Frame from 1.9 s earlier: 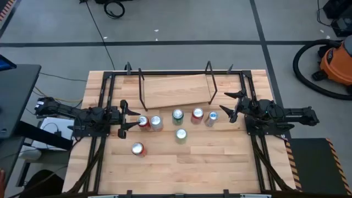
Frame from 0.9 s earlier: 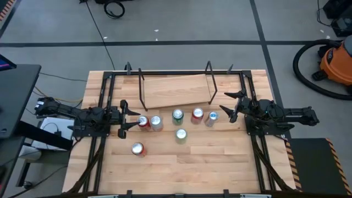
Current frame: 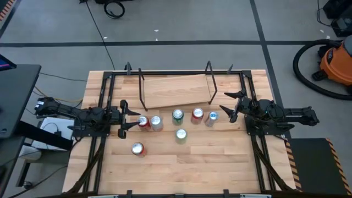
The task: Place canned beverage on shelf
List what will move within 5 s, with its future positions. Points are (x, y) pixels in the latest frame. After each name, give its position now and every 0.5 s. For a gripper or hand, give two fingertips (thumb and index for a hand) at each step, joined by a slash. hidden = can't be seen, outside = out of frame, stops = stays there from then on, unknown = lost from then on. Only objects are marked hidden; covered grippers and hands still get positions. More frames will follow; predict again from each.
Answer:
robot's left gripper: (141, 115)/(140, 123) (141, 115)/(140, 123) (139, 111)/(138, 118) (136, 109)/(135, 116) (133, 104)/(132, 112) (133, 99)/(133, 107) (132, 94)/(134, 102) (137, 92)/(140, 101) (134, 88)/(138, 97) (129, 84)/(133, 92) (128, 83)/(133, 92)
robot's right gripper: (219, 105)/(224, 93) (219, 105)/(224, 93) (219, 105)/(224, 93) (222, 102)/(226, 91) (225, 98)/(227, 89) (225, 95)/(228, 87) (214, 110)/(216, 99) (200, 116)/(202, 104) (195, 119)/(195, 103) (197, 123)/(195, 108) (198, 124)/(196, 110)

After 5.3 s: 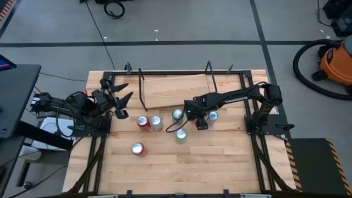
red soda can: (197, 116) (196, 111) (193, 96) (190, 84) (191, 79) (193, 77) stops
human hand: outside outside outside (213, 197)/(210, 181) (215, 193)/(212, 177) (217, 192)/(213, 174) (217, 193)/(214, 173) (217, 195)/(215, 173) (218, 196)/(219, 176) (215, 197)/(217, 179) (211, 197)/(211, 178)
robot's left gripper: (128, 83)/(133, 92) (129, 83)/(133, 92) (129, 84)/(133, 92) (134, 86)/(138, 95) stops
robot's right gripper: (197, 123)/(196, 112) (197, 119)/(195, 108) (193, 101)/(191, 90) (191, 89)/(190, 78) (192, 84)/(191, 74) (193, 83)/(193, 73) (194, 83)/(193, 72) (196, 83)/(195, 70) (199, 80)/(198, 67) (197, 79)/(197, 65) (187, 80)/(187, 67)

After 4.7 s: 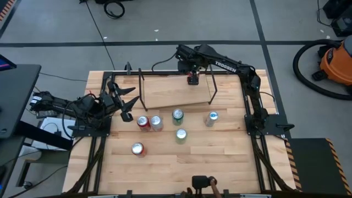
robot's right gripper: (190, 79)/(190, 66) (189, 82)/(189, 70) (190, 80)/(190, 68) (194, 80)/(193, 68) (196, 80)/(195, 68) (195, 79)/(194, 68) (195, 80)/(195, 67) (192, 80)/(191, 67) (181, 83)/(181, 68) (177, 100)/(174, 86) (180, 110)/(178, 95)

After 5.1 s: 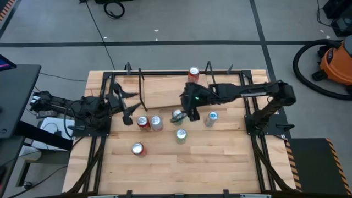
robot's left gripper: (141, 94)/(144, 103) (150, 103)/(152, 112) (150, 120)/(151, 129) (145, 135)/(148, 143) (139, 151)/(142, 160) (129, 154)/(132, 162) (126, 147)/(130, 160) (131, 142)/(136, 157) (136, 143)/(141, 156) (140, 143)/(143, 157) (140, 144)/(142, 157)
robot's right gripper: (181, 111)/(180, 97) (190, 117)/(190, 103) (194, 125)/(194, 110) stops

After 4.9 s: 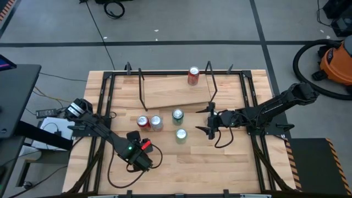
red soda can: hidden hidden hidden (171, 118) (176, 109) (182, 102) (186, 100) (190, 95) (191, 91) (193, 86) (195, 86)
robot's left gripper: (140, 143)/(142, 157) (141, 142)/(144, 154) (153, 137)/(157, 149) (165, 116)/(169, 128) (173, 96)/(178, 108) (178, 95)/(182, 107) (184, 94)/(188, 105) (188, 85)/(192, 97) (188, 80)/(193, 90) (188, 80)/(193, 90) (193, 78)/(197, 88)
robot's right gripper: (195, 127)/(196, 112) (195, 127)/(196, 113) (202, 122)/(203, 108) (203, 122)/(204, 109) (205, 120)/(207, 107) (208, 121)/(210, 106) (210, 120)/(212, 106) (210, 118)/(213, 105) stops

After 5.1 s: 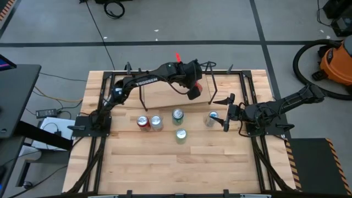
robot's left gripper: (192, 79)/(196, 89) (188, 84)/(192, 94) (190, 85)/(193, 95) (189, 85)/(193, 95) (190, 85)/(193, 96) (189, 86)/(192, 97) (188, 84)/(190, 96) (184, 85)/(185, 97) (183, 88)/(184, 99) (188, 87)/(189, 95) (190, 87)/(193, 94)

